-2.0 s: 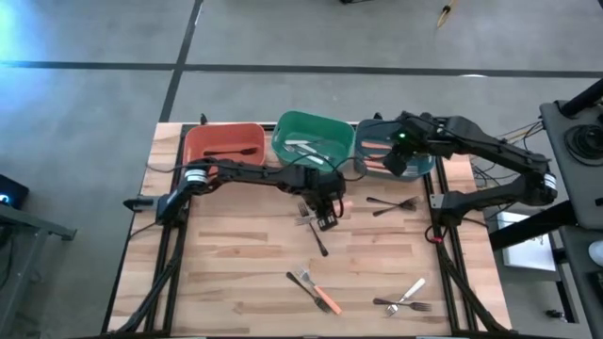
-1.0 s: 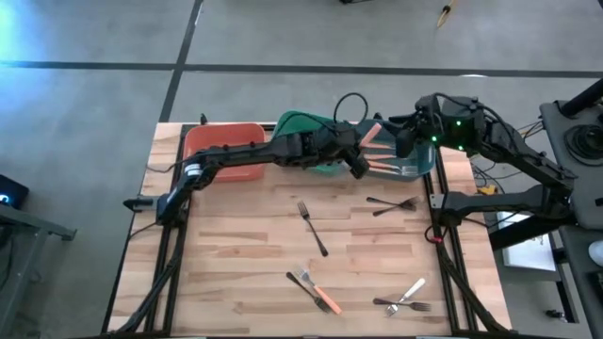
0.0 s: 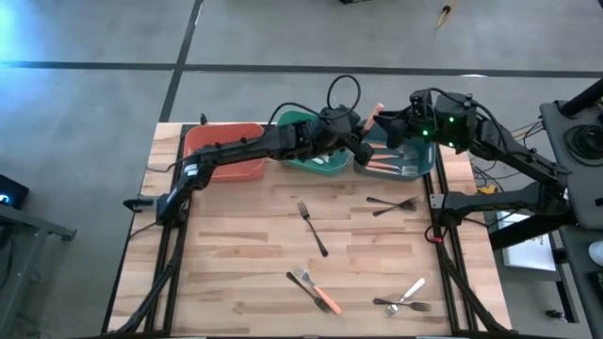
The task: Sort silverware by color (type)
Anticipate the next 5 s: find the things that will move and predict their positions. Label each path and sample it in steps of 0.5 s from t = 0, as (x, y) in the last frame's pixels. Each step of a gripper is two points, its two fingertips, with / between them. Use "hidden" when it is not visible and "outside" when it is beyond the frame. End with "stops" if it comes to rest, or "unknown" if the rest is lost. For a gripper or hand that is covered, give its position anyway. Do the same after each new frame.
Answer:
orange-handled fork: (365, 129) (364, 127) (371, 130) (378, 133) (383, 135) hidden hidden (388, 162) stops
robot's left gripper: (366, 129)/(367, 130) (364, 126)/(365, 127) (372, 133)/(374, 135) (374, 136)/(375, 138) (368, 138)/(376, 147) (358, 149)/(364, 157) (313, 176)/(317, 185) (293, 225)/(289, 234) (312, 229)/(308, 237) stops
robot's right gripper: (373, 117)/(378, 114) (382, 117)/(386, 113) (376, 119)/(381, 116) (376, 119)/(378, 118) (400, 114)/(402, 112) (392, 132)/(393, 130) (392, 133)/(398, 126) (384, 149)/(390, 143) (379, 158)/(384, 153) stops

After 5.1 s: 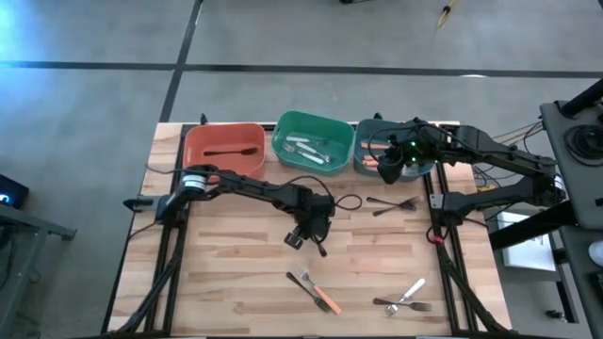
black fork: (313, 229) (308, 231) (300, 232) (288, 223) (274, 200) (258, 184) (242, 168) (233, 158) stops
robot's left gripper: (315, 230)/(311, 236) (310, 232)/(309, 235) (301, 238)/(301, 238) (291, 230)/(291, 230) (275, 183)/(275, 183) (245, 144)/(245, 144) (226, 151)/(226, 152) (241, 158)/(243, 162) (281, 198)/(280, 202) (284, 244)/(283, 249) (296, 286)/(295, 291)
robot's right gripper: (379, 158)/(384, 153) (379, 158)/(384, 153) (380, 157)/(385, 151) (380, 157)/(385, 151) (380, 154)/(386, 148) (380, 154)/(386, 148) (380, 154)/(386, 148) (380, 154)/(386, 148) (376, 163)/(382, 158) (362, 199)/(366, 192) (365, 226)/(368, 218)

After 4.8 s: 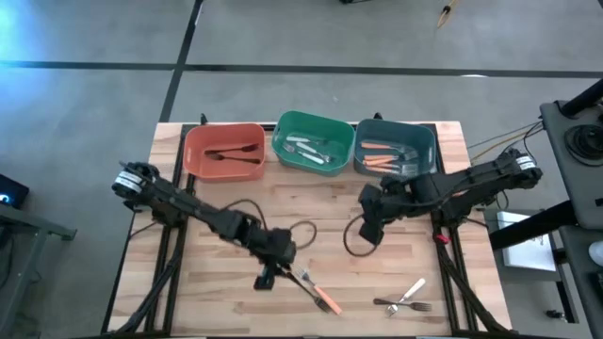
black fork: (308, 292) (308, 292) (308, 292) (308, 292) (308, 292) (302, 293) (291, 288) (258, 207) (229, 153) (229, 156) hidden
robot's left gripper: (290, 271)/(288, 276) (306, 294)/(304, 299) (302, 295)/(299, 299) (308, 292)/(305, 296) (307, 287)/(304, 291) (298, 291)/(298, 292) (285, 288)/(285, 288) (264, 220)/(264, 220) (229, 147)/(229, 147) (226, 143)/(227, 146) (247, 160)/(248, 162)
robot's right gripper: (363, 217)/(366, 209) (368, 229)/(371, 221) (369, 229)/(372, 221) (368, 227)/(371, 219) (368, 227)/(371, 219) (368, 227)/(371, 219) (368, 227)/(371, 219) (365, 221)/(368, 213) (352, 192)/(357, 186) stops

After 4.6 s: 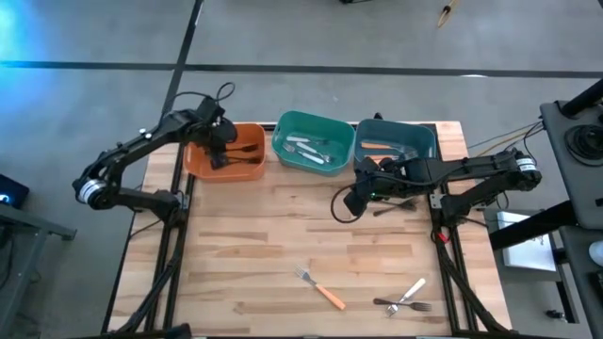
orange-handled fork: (320, 289) (320, 289) (320, 289) (320, 289) (320, 289) (320, 289) (321, 288) (325, 285) hidden (384, 162) (385, 161)
robot's left gripper: (226, 146)/(227, 149) (255, 161)/(255, 164) (270, 194)/(271, 197) (272, 216)/(273, 220) (269, 225)/(269, 228) (260, 233)/(259, 237) (261, 239)/(260, 243) (262, 241)/(261, 245) (266, 231)/(265, 236) (268, 186)/(269, 189) (263, 162)/(266, 165)
robot's right gripper: (351, 188)/(357, 183) (351, 191)/(357, 186) (340, 231)/(344, 225) (329, 262)/(333, 256) (313, 278)/(318, 272) (309, 286)/(313, 279) (314, 284)/(317, 278) (316, 276)/(316, 275) (331, 204)/(331, 204) (381, 143)/(381, 142) (393, 149)/(393, 148)

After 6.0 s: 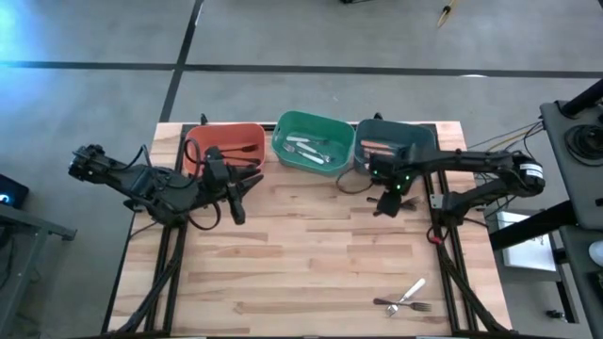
black fork: (391, 203) (391, 203) (391, 203) (391, 203) (391, 204) (390, 206) hidden (305, 157) (290, 159) (284, 156) (284, 155)
robot's left gripper: (262, 172)/(264, 175) (262, 172)/(263, 175) (262, 172)/(263, 175) (263, 172)/(265, 176) (268, 176)/(270, 179) (269, 177)/(271, 180) (268, 178)/(270, 182) (267, 176)/(269, 179) (269, 168)/(275, 174) (279, 161)/(289, 168) (281, 157)/(291, 163)
robot's right gripper: (388, 203)/(391, 197) (403, 211)/(406, 206) (401, 208)/(404, 202) (387, 207)/(391, 201) (387, 208)/(389, 205) (382, 202)/(383, 202) (342, 177)/(343, 176) (299, 160)/(299, 159) (289, 160)/(289, 160) (284, 156)/(284, 156) (284, 153)/(284, 153)

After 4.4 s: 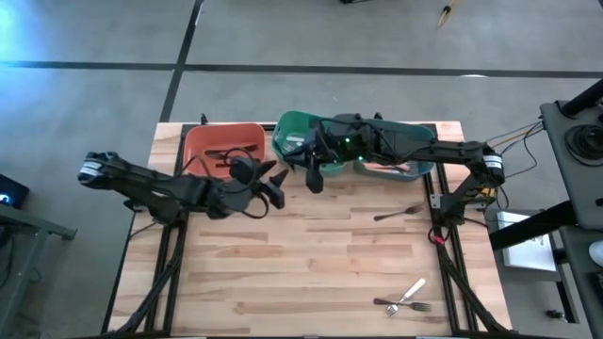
black fork: (285, 156) (284, 154) (284, 155) (282, 154) (265, 157) (244, 160) hidden hidden hidden (236, 155) (236, 155)
robot's left gripper: (277, 162)/(287, 169) (282, 160)/(291, 166) (287, 153)/(296, 158) (291, 154)/(291, 154) (255, 142)/(255, 142) (215, 145)/(215, 145) (214, 149)/(216, 150) (221, 153)/(225, 156) (275, 180)/(277, 184) (286, 196)/(286, 201) (287, 189)/(288, 194)
robot's right gripper: (285, 157)/(285, 156) (284, 152)/(284, 152) (283, 153)/(283, 153) (286, 154)/(287, 152) (316, 154)/(317, 142) (342, 164)/(345, 156) (354, 166)/(357, 159) (377, 190)/(380, 182) (386, 220)/(389, 212) (393, 221)/(396, 214) (390, 216)/(393, 210)

